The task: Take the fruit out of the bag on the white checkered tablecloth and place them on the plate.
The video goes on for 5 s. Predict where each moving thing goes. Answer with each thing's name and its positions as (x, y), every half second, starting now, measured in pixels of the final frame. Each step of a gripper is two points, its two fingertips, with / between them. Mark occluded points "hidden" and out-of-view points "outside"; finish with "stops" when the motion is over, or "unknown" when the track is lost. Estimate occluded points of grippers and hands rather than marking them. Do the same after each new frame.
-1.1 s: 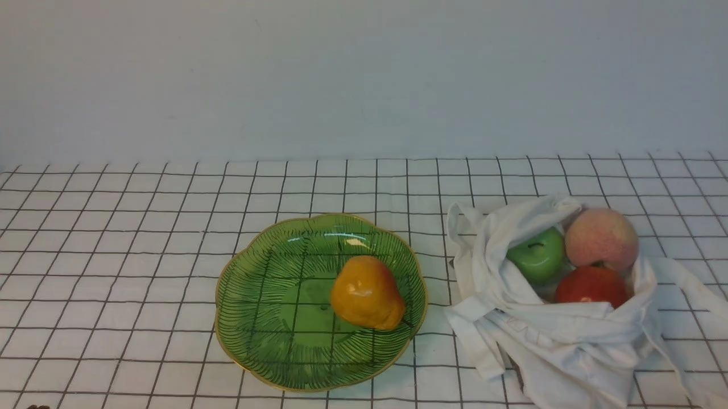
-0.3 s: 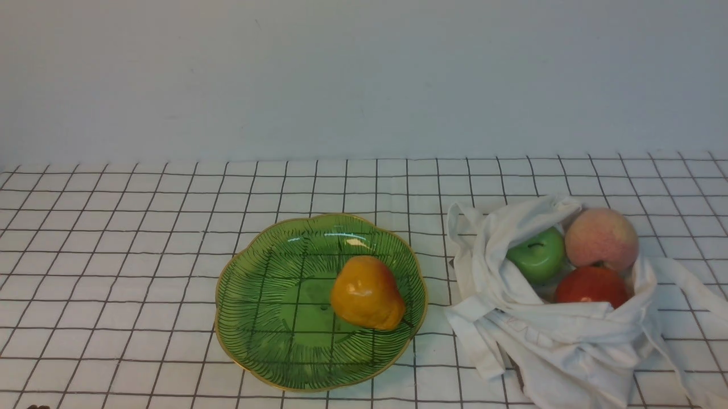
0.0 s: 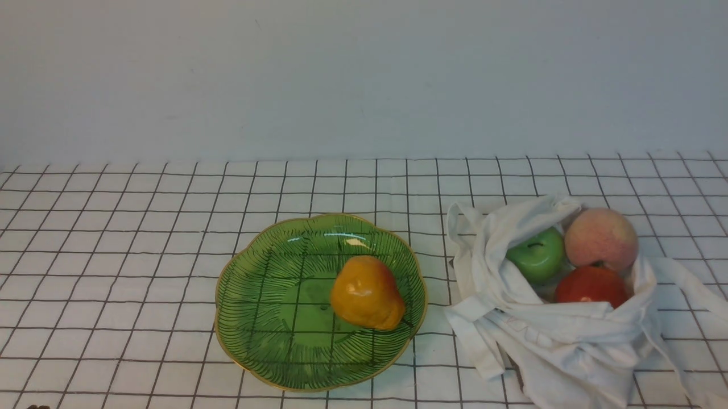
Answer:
pink peach: (602, 241) (602, 241) (602, 241) (602, 241) (592, 236) (516, 196) (432, 202) (330, 301) (298, 284) (323, 244) (333, 244)
robot's right gripper: outside outside outside (636, 202)/(669, 205) (579, 239)/(634, 242) (605, 196)/(657, 199) (340, 218)/(386, 200) (276, 300)/(323, 273) (325, 236)/(371, 206) outside outside

